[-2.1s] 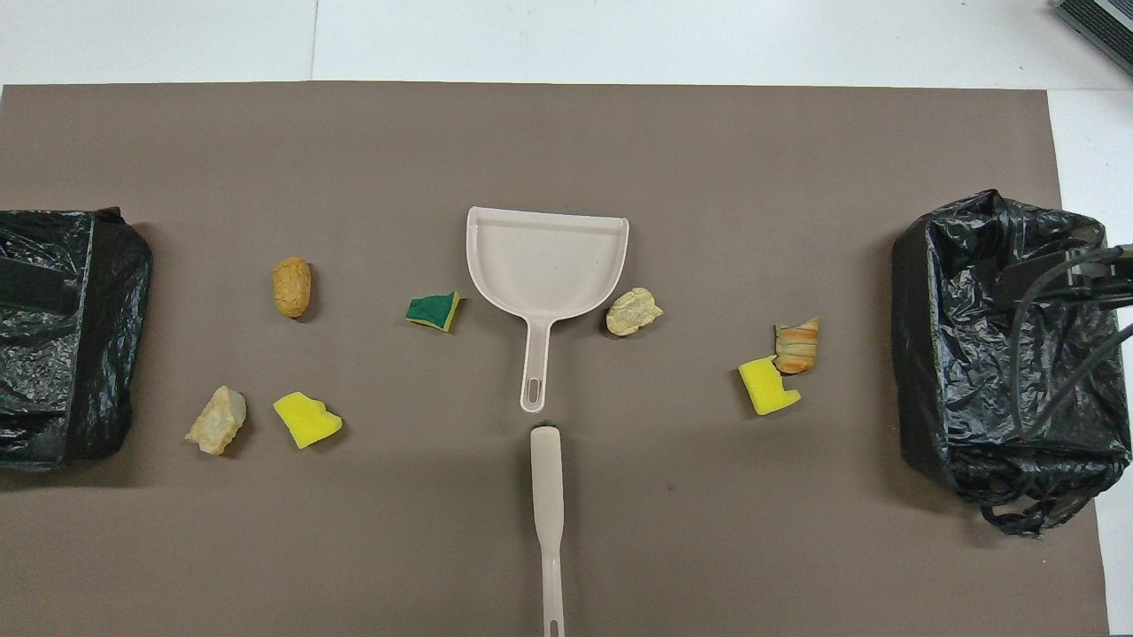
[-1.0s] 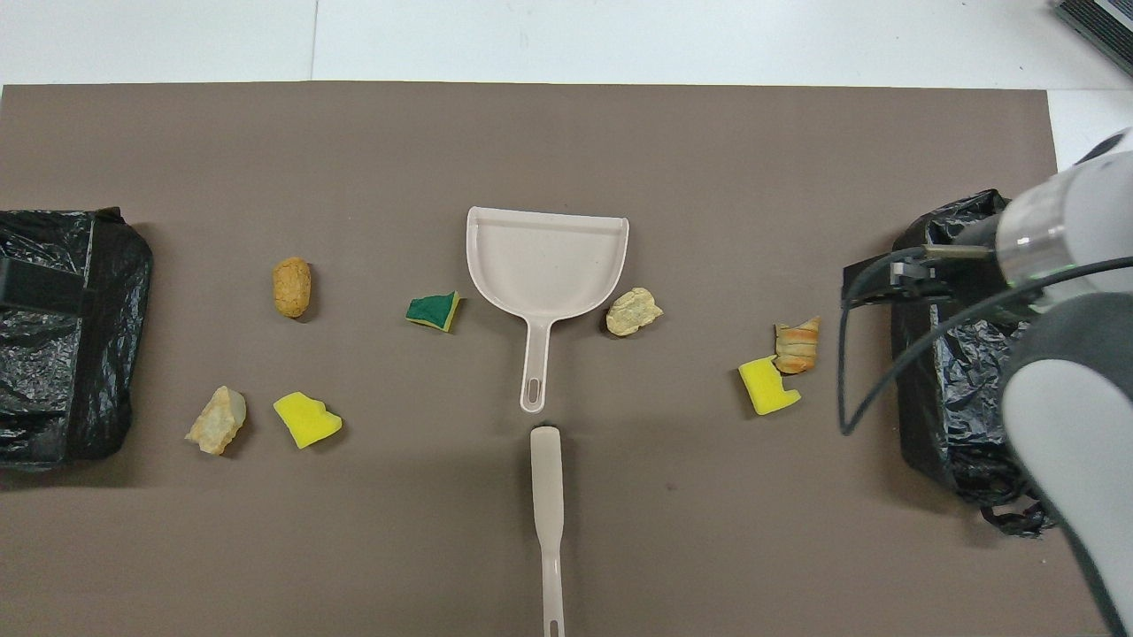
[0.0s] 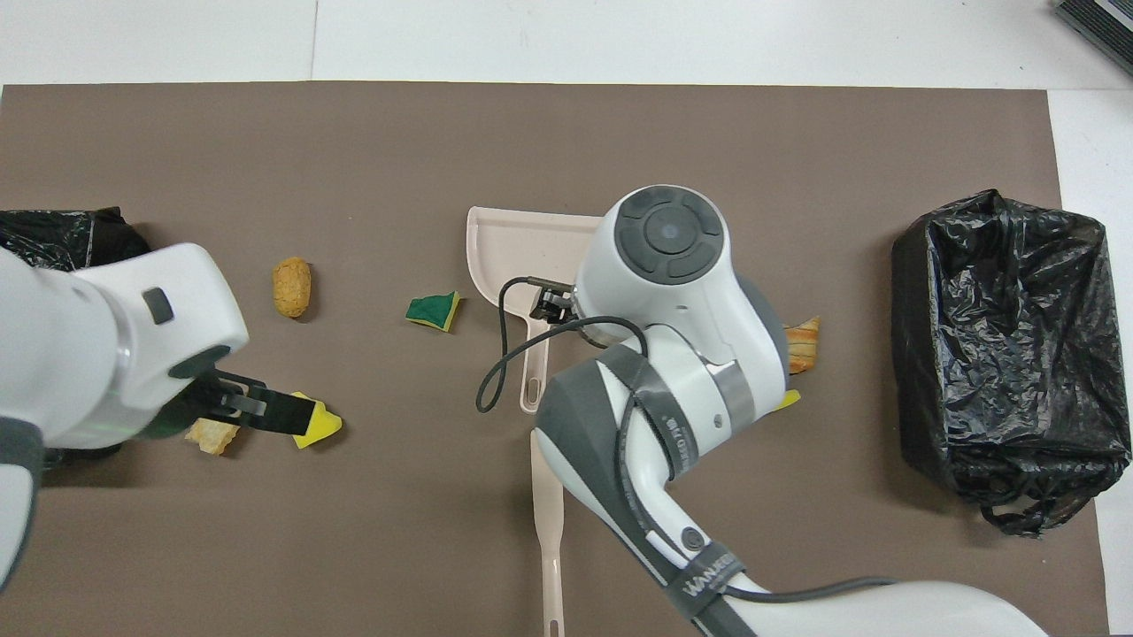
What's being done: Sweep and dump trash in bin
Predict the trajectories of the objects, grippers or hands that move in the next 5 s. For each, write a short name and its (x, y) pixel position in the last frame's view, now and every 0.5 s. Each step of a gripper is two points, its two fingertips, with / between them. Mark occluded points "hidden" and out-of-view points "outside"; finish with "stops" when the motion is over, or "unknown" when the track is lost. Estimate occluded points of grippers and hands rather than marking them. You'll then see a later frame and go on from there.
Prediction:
beige dustpan: (545, 280) (545, 280) (545, 280) (544, 280) (545, 267) (586, 233) (655, 232) (673, 258) (652, 298) (617, 342) (586, 356)
beige hand brush: (549, 527) (549, 527) (549, 527) (549, 527) (549, 527) (550, 527) (542, 501) (453, 415) (318, 338) (185, 283) (244, 310)
robot's left gripper: (299, 413)/(204, 388) (432, 534)/(348, 504) (495, 591)/(416, 565) (557, 613)/(486, 591) (575, 597)/(509, 579) (568, 600)/(522, 587) (546, 566)/(526, 561) (471, 493)/(450, 490) (281, 376)/(258, 374) (175, 344)/(154, 341) (239, 366)/(220, 363)
robot's right gripper: (628, 343)/(558, 322) (591, 355)/(526, 340) (572, 360)/(518, 358) (562, 363)/(519, 364) (553, 362)/(532, 362) (615, 317)/(592, 321) (733, 303)/(711, 315) (775, 307)/(761, 326) (775, 314)/(765, 337) (720, 339)/(716, 363) (675, 342)/(673, 365)

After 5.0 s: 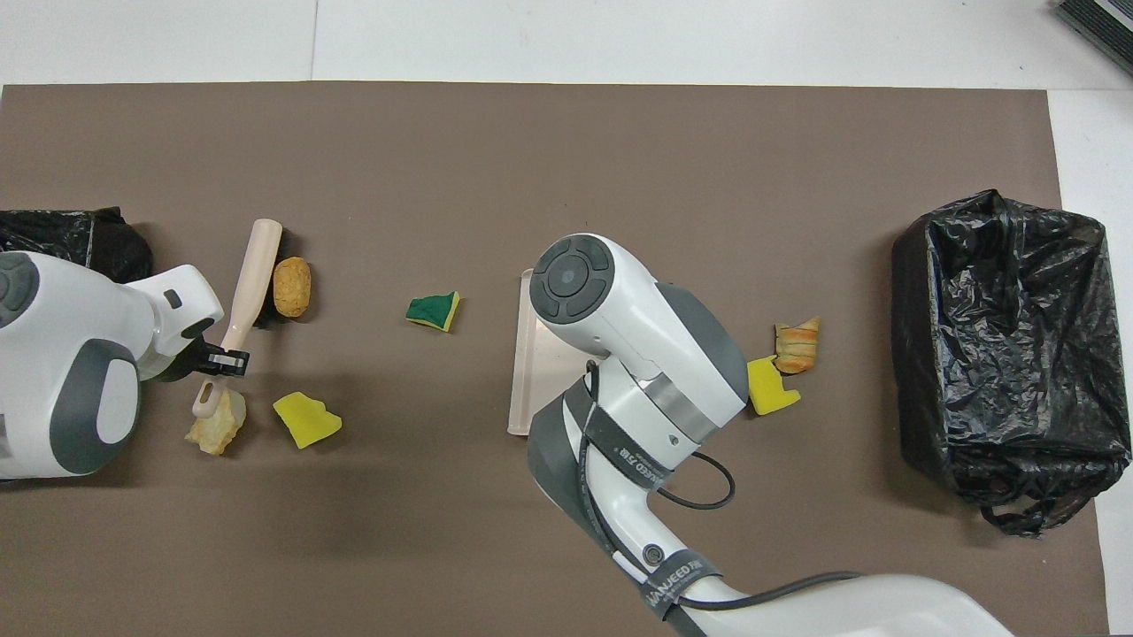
beige hand brush: (244, 310) (338, 341) (272, 384) (192, 451) (171, 487) (195, 491) (290, 452) (363, 414) (411, 389) (486, 397) (499, 388)
brown oval nugget: (292, 287) (376, 314) (379, 316) (380, 317) (379, 317) (379, 317) (381, 315) (394, 304) (429, 295) (444, 273) (444, 273)
green and yellow sponge piece: (434, 311) (434, 311) (435, 311) (436, 311) (436, 311) (436, 311) (437, 311) (448, 306) (477, 293) (496, 264) (492, 271)
pale bread chunk: (216, 421) hidden hidden (216, 421) (216, 421) (234, 414) (318, 380) (394, 354) (444, 334) (498, 308) (525, 313)
yellow sponge wedge: (306, 419) (306, 419) (306, 419) (306, 419) (306, 419) (312, 419) (348, 416) (409, 406) (460, 394) (572, 366) (577, 363)
robot's left gripper: (239, 366)/(220, 363) (331, 396)/(311, 393) (286, 436)/(264, 438) (204, 507)/(180, 515) (179, 546)/(155, 556) (209, 536)/(187, 545) (314, 502)/(293, 509) (390, 462)/(371, 468) (438, 440)/(419, 445) (512, 448)/(493, 453) (542, 456)/(523, 461)

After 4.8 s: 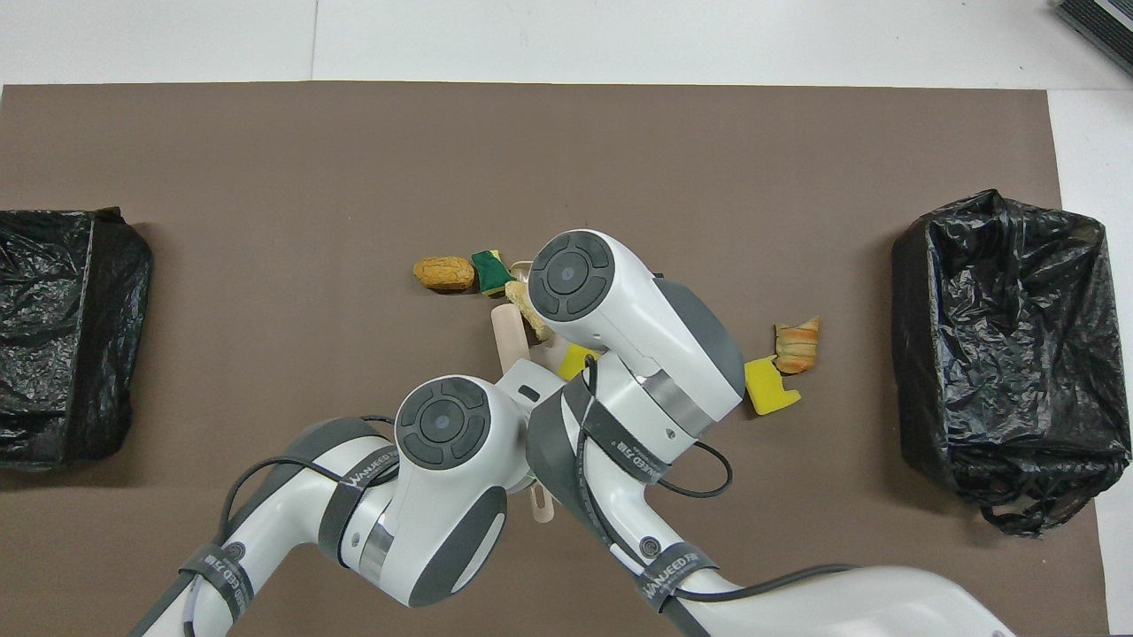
beige dustpan: (574, 347) (574, 347) (576, 351) (577, 355) (577, 356) (577, 356) (577, 356) (585, 343) (577, 343) (666, 320) (801, 296)
beige hand brush: (524, 407) (466, 363) (414, 297) (395, 263) (418, 278) (476, 346) (505, 380) (495, 384) (397, 350) (342, 353) (370, 407)
brown oval nugget: (444, 273) (444, 273) (444, 273) (448, 273) (463, 277) (523, 328) (552, 356) (544, 341) (540, 346) (627, 326) (756, 305)
green and yellow sponge piece: (492, 271) (492, 271) (493, 271) (494, 271) (504, 267) hidden hidden (570, 296) (569, 294) (654, 272) (782, 250)
pale bread chunk: (528, 310) (522, 318) (524, 316) (526, 315) (526, 315) hidden hidden (588, 341) (588, 341) (678, 319) (812, 296)
yellow sponge wedge: (577, 363) (577, 363) (577, 367) (577, 370) (577, 370) (577, 373) (577, 375) (572, 381) (573, 388) (665, 369) (799, 347)
robot's left gripper: (547, 460)/(528, 464) (491, 419)/(471, 423) (369, 342)/(349, 340) (381, 318)/(364, 311) (416, 349)/(400, 341) (464, 427)/(448, 418) (490, 446)/(472, 439) (473, 439)/(454, 433) (384, 416)/(362, 412) (309, 404)/(286, 403) (366, 480)/(344, 477)
robot's right gripper: (665, 331)/(664, 354) (665, 331)/(664, 354) (666, 333)/(665, 356) (668, 351)/(663, 374) (667, 353)/(663, 376) (667, 354)/(663, 376) (670, 358)/(665, 380) (677, 346)/(673, 368) (685, 345)/(682, 368) (778, 316)/(777, 341) (927, 287)/(927, 311)

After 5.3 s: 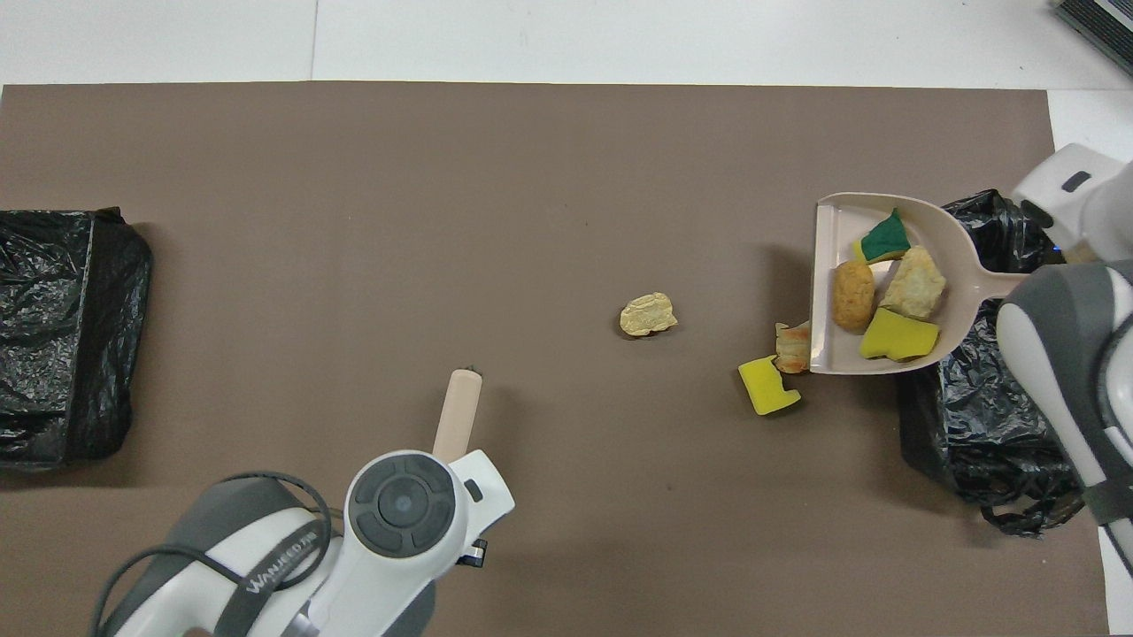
beige dustpan: (905, 285) (1023, 306) (1086, 349) (1091, 364) (1086, 358) (1003, 334) (885, 312) (746, 301) (647, 303) (563, 306) (498, 311)
beige hand brush: (444, 474) (475, 538) (488, 567) (495, 578) stops
brown oval nugget: (853, 294) (965, 314) (997, 344) (958, 349) (958, 349) hidden hidden hidden (958, 349) stops
green and yellow sponge piece: (882, 239) (996, 256) (1027, 291) (983, 301) (978, 303) hidden hidden hidden (975, 303) stops
pale bread chunk: (914, 285) (1033, 303) (1053, 340) (998, 352) (1005, 354) (1004, 354) (1004, 354) hidden (1004, 354) stops
yellow sponge wedge: (899, 336) (1014, 357) (1039, 399) (991, 420) (995, 421) (995, 421) (995, 421) hidden (995, 421) stops
robot's left gripper: (432, 544)/(411, 540) (483, 632)/(461, 632) outside outside outside outside (486, 534)/(413, 535) (316, 417)/(234, 412) (151, 383)/(47, 371) (126, 322)/(18, 307) (117, 310)/(8, 296)
robot's right gripper: (1033, 275)/(1034, 300) outside outside outside outside outside (961, 368)/(943, 389) (784, 391)/(761, 401) (649, 402)/(625, 403) (536, 393)/(513, 393) (498, 404)/(475, 404)

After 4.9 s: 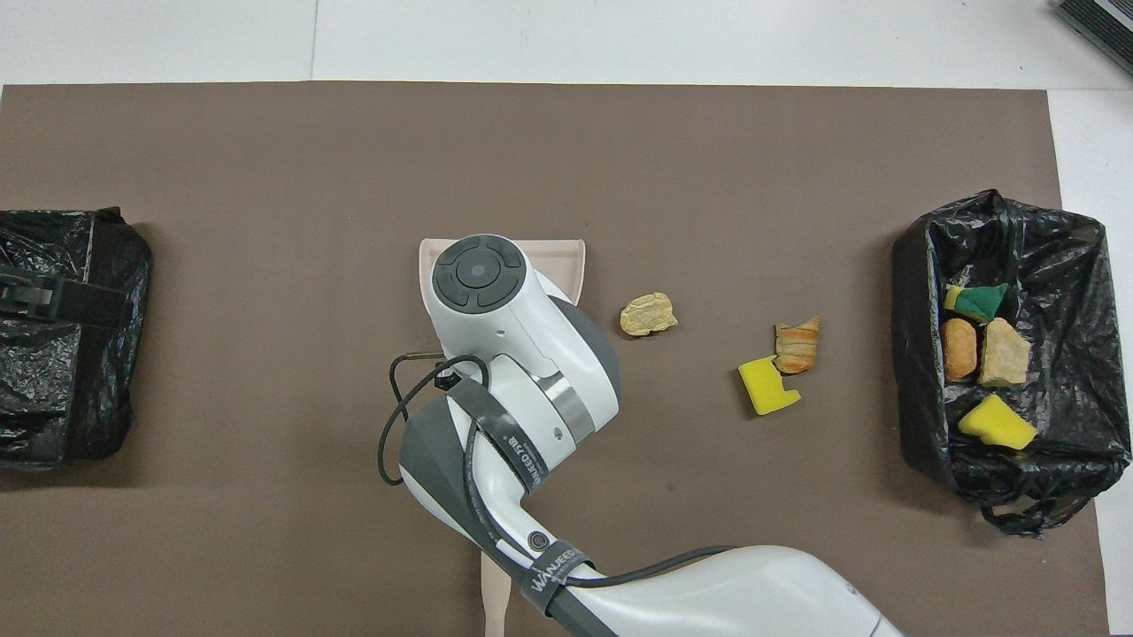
beige hand brush: (498, 582) (498, 582) (498, 582) hidden hidden (498, 582) (498, 582) (510, 585) (563, 572) hidden hidden
robot's left gripper: (117, 311)/(7, 297) (120, 308)/(13, 294) (118, 310)/(10, 295) (113, 313)/(4, 299) (111, 315)/(1, 301) (119, 320)/(8, 304) (337, 352)/(247, 336) (476, 387)/(404, 378) (516, 418)/(454, 411) (492, 403)/(470, 400) (441, 391)/(420, 381)
robot's right gripper: (505, 398)/(482, 399) (504, 406)/(462, 406) (521, 452)/(448, 457) (519, 556)/(445, 555) outside outside outside outside outside (683, 598)/(661, 596) (775, 496)/(753, 496)

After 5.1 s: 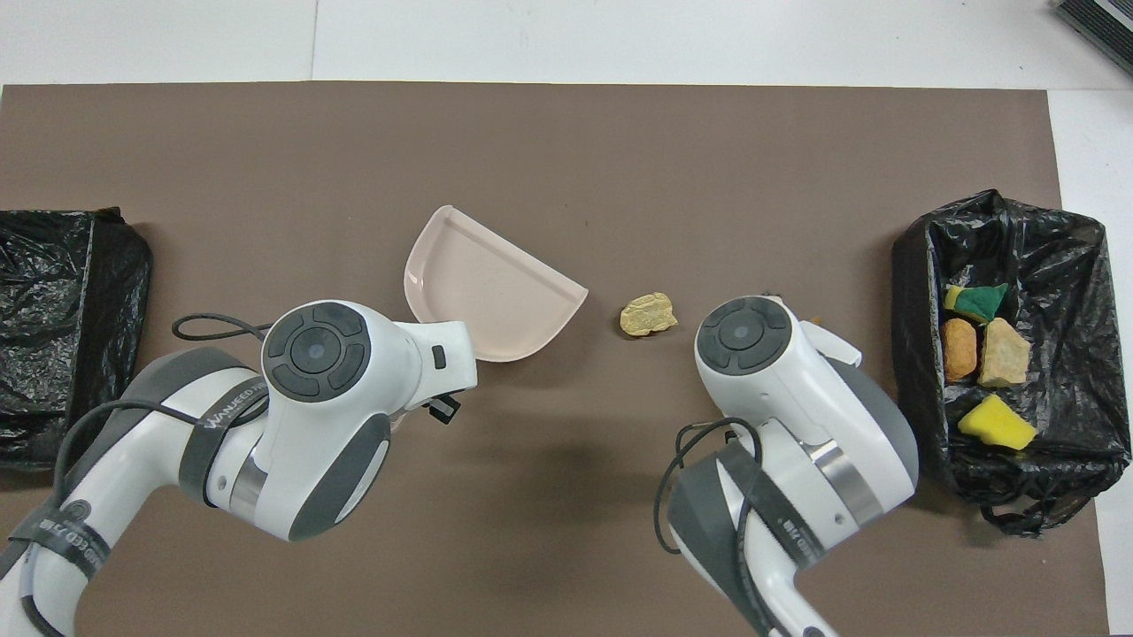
beige dustpan: (478, 301) (492, 315) (523, 349) (525, 355) (526, 359) (525, 359) (519, 359) (515, 355) (502, 346) (446, 332) (356, 310)
beige hand brush: hidden (841, 379) (813, 410) (765, 412) (728, 414) hidden (582, 421) (663, 395) (722, 373) (754, 372) (779, 380)
pale crinkled chip: (648, 315) (648, 315) (648, 315) (648, 315) (641, 312) (609, 302) (568, 299) (566, 292) (556, 283) (502, 269) (409, 244)
striped croissant piece: (797, 345) hidden hidden hidden hidden (609, 348) (523, 364) (532, 354) (518, 345) (461, 331) (374, 313)
yellow L-shaped sponge piece: hidden (767, 386) hidden hidden (672, 375) (590, 380) (514, 404) (517, 397) (499, 387) (438, 375) (349, 357)
robot's left gripper: (427, 389)/(408, 376) (413, 374)/(405, 353) (425, 376)/(423, 354) (425, 384)/(422, 361) (424, 384)/(422, 361) (423, 384)/(421, 361) (418, 384)/(416, 362) (417, 381)/(414, 359) (397, 363)/(396, 340) (344, 351)/(344, 327) (226, 334)/(224, 308)
robot's right gripper: (809, 458)/(787, 460) (874, 430)/(854, 434) (824, 457)/(804, 457) (741, 460)/(722, 457) (669, 458)/(651, 454) (599, 465)/(581, 467) (594, 478)/(576, 484) (701, 449)/(682, 455) (771, 418)/(752, 424) (797, 423)/(777, 428) (798, 436)/(779, 440)

